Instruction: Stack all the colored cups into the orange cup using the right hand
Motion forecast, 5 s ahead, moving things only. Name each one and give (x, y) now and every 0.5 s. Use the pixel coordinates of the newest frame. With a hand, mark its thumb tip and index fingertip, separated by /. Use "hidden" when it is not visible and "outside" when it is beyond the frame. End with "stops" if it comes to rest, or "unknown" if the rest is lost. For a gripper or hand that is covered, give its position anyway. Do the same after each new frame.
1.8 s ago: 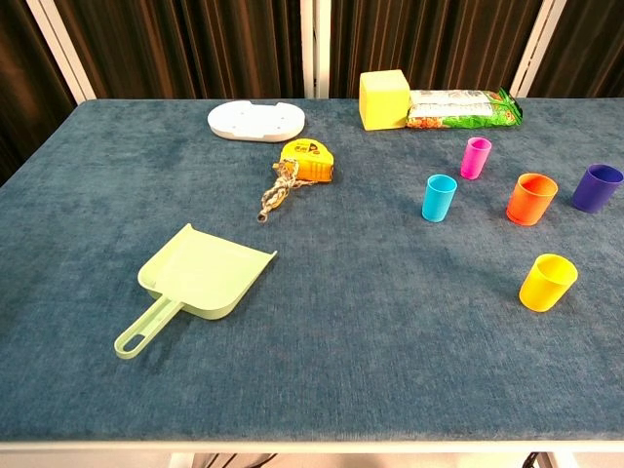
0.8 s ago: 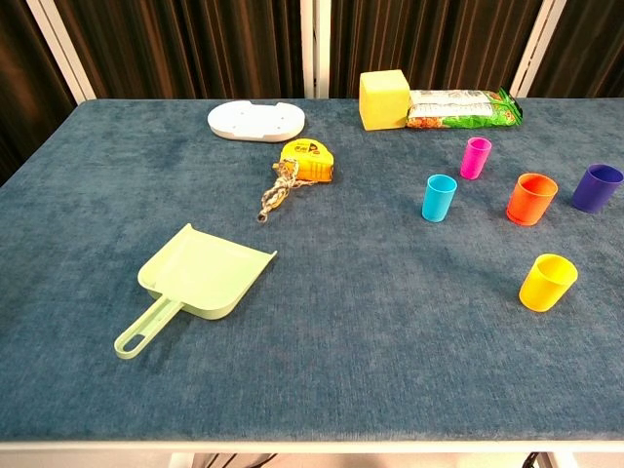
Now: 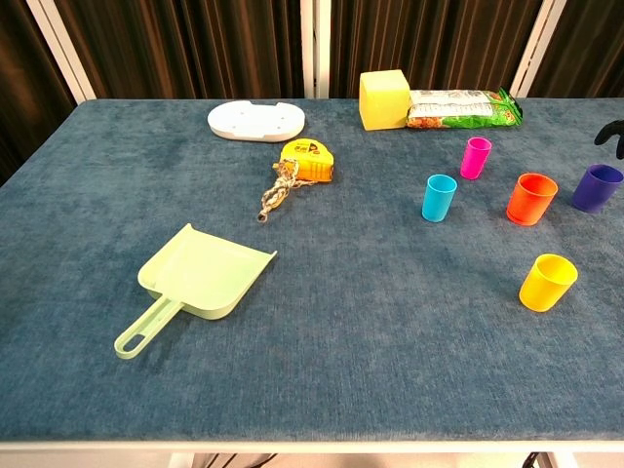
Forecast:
purple cup: (597, 188) (597, 188) (595, 181) (588, 149) (564, 144) (550, 174) (531, 197) stops
five-fingered robot hand: (622, 200)/(597, 142) (607, 203)/(581, 159) (601, 193)/(583, 164) (592, 162)/(577, 132) (571, 157)/(551, 125) (562, 179)/(538, 142) (562, 182)/(522, 121) (582, 205)/(527, 133) (604, 282)/(536, 212) (578, 301)/(516, 240) (563, 300)/(523, 262)

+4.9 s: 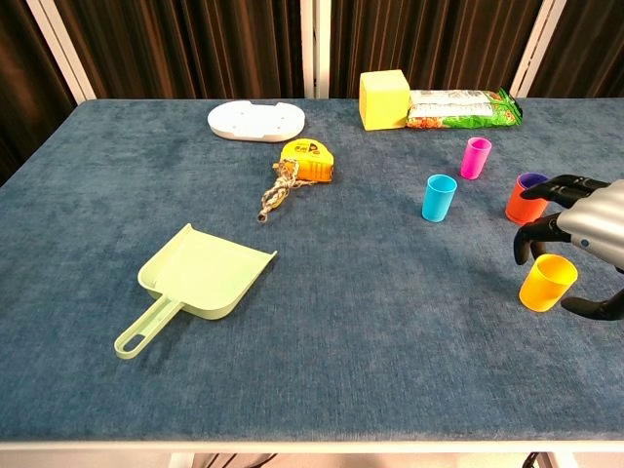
yellow cup: (548, 283) (551, 277) (559, 186) (564, 152) (557, 161) (544, 176) (531, 196) (531, 196) (531, 196) hidden (531, 196)
light blue cup: (439, 198) (439, 198) (439, 198) (439, 198) (439, 198) (439, 198) (439, 198) (439, 198) (439, 198) (440, 196) (459, 176)
five-fingered robot hand: (564, 302)/(521, 262) (563, 292)/(533, 261) (569, 202)/(545, 169) (570, 166)/(552, 136) (563, 174)/(545, 145) (550, 176)/(528, 143) (522, 180)/(492, 137) (466, 207)/(435, 166) (451, 208)/(424, 172) (446, 204)/(427, 179) (464, 184)/(448, 160)

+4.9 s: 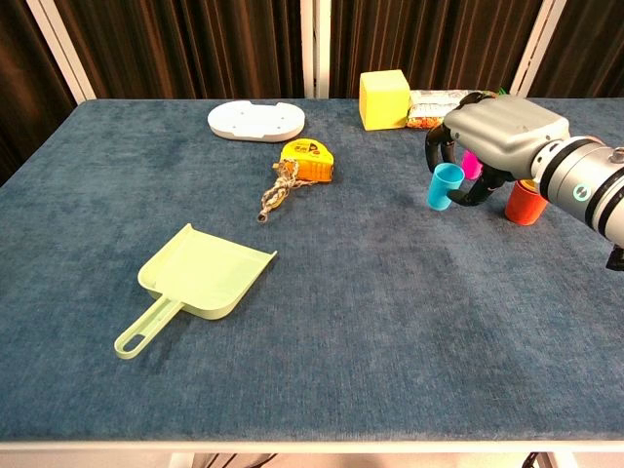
light blue cup: (445, 186) (519, 137) (544, 158) (547, 166) (531, 195) stops
pink cup: (475, 158) (475, 158) (475, 158) (475, 158) (475, 158) (475, 158) (475, 158) (475, 158) (476, 158) (476, 147) (514, 103)
five-fingered robot hand: (449, 194)/(433, 171) (525, 144)/(508, 119) (550, 165)/(531, 141) (553, 174)/(533, 150) (555, 182)/(507, 109) (518, 149)/(484, 87) (479, 162)/(457, 123) (481, 167)/(463, 137) (479, 164)/(467, 145) (478, 154)/(468, 135) (519, 108)/(506, 85)

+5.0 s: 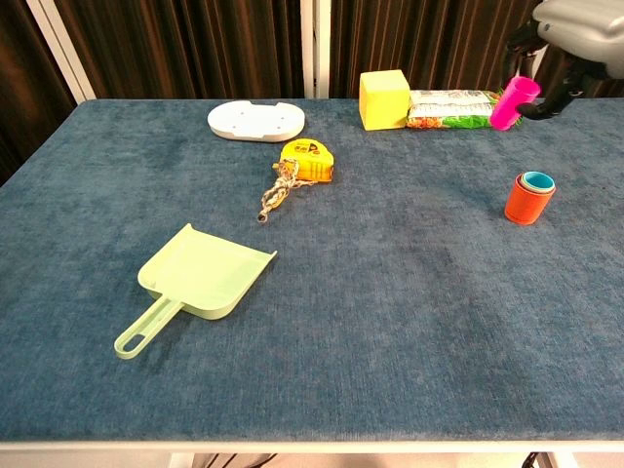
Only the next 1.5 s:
pink cup: (514, 103) (569, 150) (547, 163) (531, 193)
five-fingered robot hand: (519, 108)/(506, 85) (575, 155)/(558, 136) (553, 168)/(536, 149) (564, 178)/(517, 112)

